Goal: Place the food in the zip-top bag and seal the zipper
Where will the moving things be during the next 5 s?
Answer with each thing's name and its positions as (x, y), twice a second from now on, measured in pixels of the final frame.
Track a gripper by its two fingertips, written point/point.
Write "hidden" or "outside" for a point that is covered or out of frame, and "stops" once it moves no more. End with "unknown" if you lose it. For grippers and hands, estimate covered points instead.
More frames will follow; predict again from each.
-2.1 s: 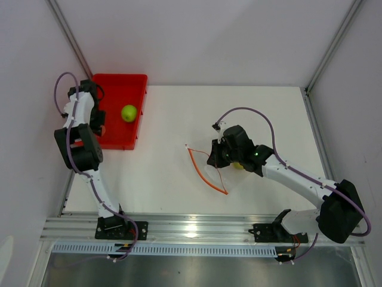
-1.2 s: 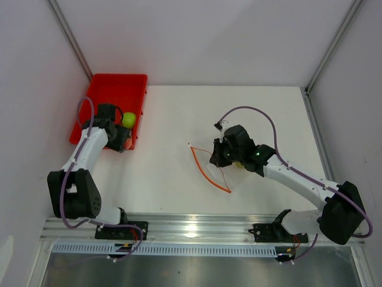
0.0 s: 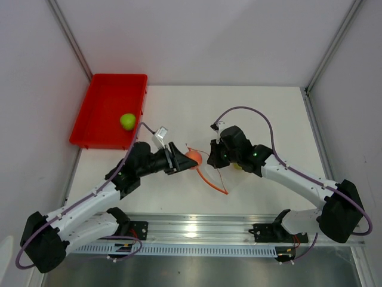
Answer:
pink-orange peach: (193, 159) (205, 168) (212, 171) (219, 172) (230, 168) (234, 168) (236, 168) (237, 167) (239, 167) stops
yellow-green mango: (240, 163) (238, 165) (239, 177) (240, 175) (243, 174) (246, 174) (248, 174) (250, 173) (252, 173) stops
clear zip-top bag with orange zipper: (222, 169) (220, 166) (221, 169) (221, 169) (223, 168) (225, 169) (226, 169) (227, 170) stops
robot's left gripper: (191, 165)/(197, 163) (203, 173)/(208, 172) (209, 172)/(216, 171) (199, 171)/(214, 170) (175, 159)/(192, 156) (138, 141)/(151, 125) (127, 129)/(132, 109) (123, 131)/(126, 111) (123, 122)/(125, 103) (126, 121)/(127, 102) (127, 126)/(128, 109)
robot's right gripper: (208, 162)/(208, 162) (207, 157)/(207, 157) (206, 158)/(206, 158) (206, 157)/(206, 157) (210, 157)/(210, 157) (214, 158)/(214, 158) (215, 159)/(215, 159) stops

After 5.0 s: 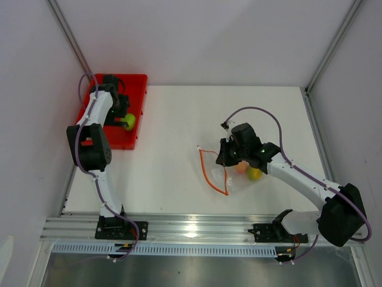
pink-orange peach: (241, 167) (241, 167) (241, 167) (241, 167) (241, 167) (241, 167) (241, 166) (240, 164) (238, 163) (233, 163) (230, 165)
green apple: (128, 121) (128, 121) (128, 121) (128, 121) (128, 122) (126, 121) (134, 125) (164, 136) (190, 151) (206, 166) (210, 170)
yellow-green mango: (254, 171) (254, 171) (254, 171) (255, 171) (255, 170) (255, 170) (255, 170) (253, 170) (250, 169) (244, 171) (237, 175)
clear zip-top bag with orange zipper: (230, 170) (230, 170) (230, 170) (230, 170) (230, 169) (230, 169) (230, 169) (229, 167) (227, 166) (224, 167) (221, 169)
robot's left gripper: (127, 126)/(128, 109) (127, 126)/(128, 109) (128, 126)/(128, 109) (130, 131)/(131, 114) (131, 131)/(131, 117) (130, 132)/(130, 117) (122, 126)/(122, 109) (154, 133)/(162, 120) (191, 161)/(201, 161) (200, 166)/(211, 169) (205, 166)/(217, 172)
robot's right gripper: (217, 161)/(217, 161) (216, 161)/(216, 161) (216, 160)/(216, 160) (216, 161)/(216, 161) (217, 161)/(217, 161) (217, 160)/(217, 160) (217, 159)/(217, 159) (216, 155)/(216, 155) (215, 155)/(215, 155) (211, 155)/(211, 155) (208, 156)/(208, 156)

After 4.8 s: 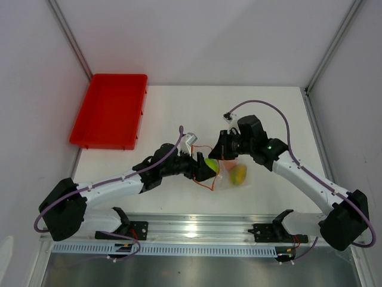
pink-orange peach: (230, 164) (230, 166) (231, 167) (233, 167) hidden (186, 163) hidden hidden hidden hidden hidden
green apple: (210, 167) (212, 173) (223, 170) (225, 170) (221, 170) (199, 172) (199, 176) (200, 177) hidden hidden hidden
yellow-green mango: (238, 174) (237, 176) (238, 174) (240, 174) (234, 177) (203, 184) (195, 188) stops
clear zip-top bag with orange zipper: (221, 169) (220, 169) (220, 169) (221, 171) (218, 170) (204, 169) (201, 168) (202, 167) stops
robot's left gripper: (204, 168)/(216, 173) (199, 159)/(214, 166) (181, 152)/(198, 157) (185, 167)/(196, 168) (202, 166)/(202, 166) (208, 152)/(208, 152) (202, 164)/(211, 172) (201, 160)/(213, 173) (209, 161)/(224, 177) (203, 159)/(222, 174) (205, 163)/(217, 172)
robot's right gripper: (209, 156)/(209, 156) (209, 155)/(209, 155) (210, 157)/(210, 157) (212, 160)/(212, 160) (212, 160)/(212, 160) (208, 159)/(208, 159) (208, 159)/(208, 159) (213, 159)/(213, 159) (216, 157)/(216, 157) (219, 157)/(219, 157) (213, 151)/(220, 160)

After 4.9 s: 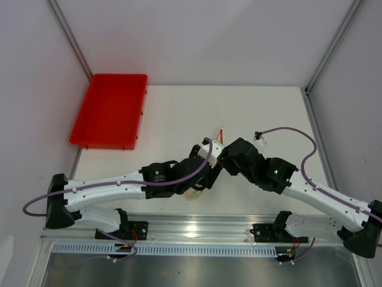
pink-orange peach: hidden hidden (208, 175) (209, 179) (207, 180) (206, 189) (199, 191) (196, 187) (195, 191) (201, 188) (210, 177)
green apple: hidden hidden (199, 176) (201, 181) (199, 184) (197, 192) (192, 195) (190, 193) (188, 196) (189, 192) (197, 184)
yellow-green mango: (193, 189) (189, 185) (189, 189) (189, 193) (186, 195) (184, 206) (179, 212) (176, 209) (173, 213) (173, 206) (186, 196)
clear zip-top bag with orange zipper: (204, 167) (202, 168) (199, 172) (198, 179) (194, 181) (192, 185) (186, 188) (183, 187) (179, 189) (181, 186) (188, 179)
robot's left gripper: (205, 162)/(218, 172) (205, 167)/(210, 171) (196, 160)/(196, 160) (195, 171)/(195, 171) (190, 173)/(190, 173) (190, 178)/(190, 178) (186, 178)/(186, 178) (184, 179)/(184, 179) (183, 177)/(183, 177) (181, 175)/(181, 175) (175, 170)/(180, 174)
robot's right gripper: (214, 153)/(220, 160) (229, 130)/(243, 142) (232, 145)/(246, 145) (232, 148)/(245, 141) (223, 160)/(229, 150) (221, 161)/(227, 150) (216, 160)/(219, 149) (214, 160)/(213, 149) (209, 163)/(206, 155) (207, 161)/(207, 161) (203, 157)/(203, 157)

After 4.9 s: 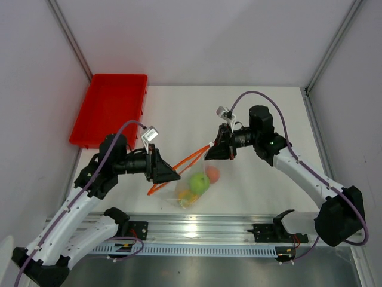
pink-orange peach: (211, 175) (206, 186) (207, 194) (208, 197) (208, 197) (208, 200) (208, 200) (211, 194) (214, 189) (219, 189) (222, 187)
green apple: (199, 183) (189, 188) (188, 193) (189, 196) (189, 196) (189, 198) (190, 198) (194, 196) (198, 193) (201, 191) (205, 189)
yellow-green mango: (188, 197) (177, 193) (175, 196) (175, 199) (175, 200) (175, 201) (176, 202) (179, 201) (184, 200) (188, 198) (192, 197)
clear zip-top bag with orange zipper: (189, 179) (183, 181) (181, 185) (181, 187) (180, 188) (180, 190) (181, 191) (185, 190) (190, 189) (193, 186) (197, 183)
robot's left gripper: (176, 171)/(180, 176) (180, 156)/(188, 165) (193, 156)/(197, 164) (200, 159)/(202, 163) (203, 167)/(204, 169) (204, 170)/(204, 170) (204, 169)/(204, 170) (204, 168)/(204, 169) (200, 169)/(201, 170) (195, 173)/(195, 173) (194, 174)/(194, 174)
robot's right gripper: (203, 158)/(203, 158) (195, 168)/(195, 168) (197, 179)/(197, 179) (198, 181)/(198, 181) (198, 182)/(198, 182) (198, 184)/(198, 184) (198, 182)/(198, 182) (199, 178)/(199, 178) (202, 173)/(202, 173) (205, 167)/(205, 167) (209, 162)/(209, 162)

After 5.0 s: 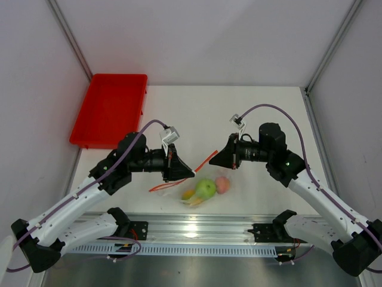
pink-orange peach: (222, 185) (222, 178) (221, 182) (221, 185) (219, 188) (218, 191) (218, 194) (221, 193) (225, 193) (230, 193) (233, 194)
green apple: (205, 188) (208, 184) (208, 187) (208, 189) (206, 191) (205, 193) (205, 195) (207, 194) (210, 193) (214, 191) (217, 191)
yellow-green mango: (192, 197) (196, 195) (195, 198) (194, 201) (192, 203) (189, 203) (187, 204) (189, 202) (191, 200) (195, 198) (198, 197)
clear zip-top bag with orange zipper: (197, 182) (201, 179) (201, 183) (202, 186) (200, 189) (200, 191) (200, 191) (204, 190) (207, 188) (212, 186) (214, 185)
robot's left gripper: (194, 174)/(194, 174) (191, 175)/(192, 176) (190, 178)/(190, 179) (190, 181)/(190, 181) (190, 181)/(190, 181) (191, 182)/(191, 182) (191, 181)/(191, 181) (189, 177)/(189, 178) (187, 173)/(187, 174) (183, 171)/(184, 171) (181, 171)/(182, 171)
robot's right gripper: (209, 161)/(209, 161) (217, 153)/(217, 153) (218, 156)/(222, 152) (208, 153)/(212, 141) (199, 180)/(199, 169) (195, 184)/(195, 177) (195, 182)/(195, 182) (201, 177)/(201, 177) (204, 170)/(204, 170) (209, 168)/(209, 168) (212, 168)/(212, 168)

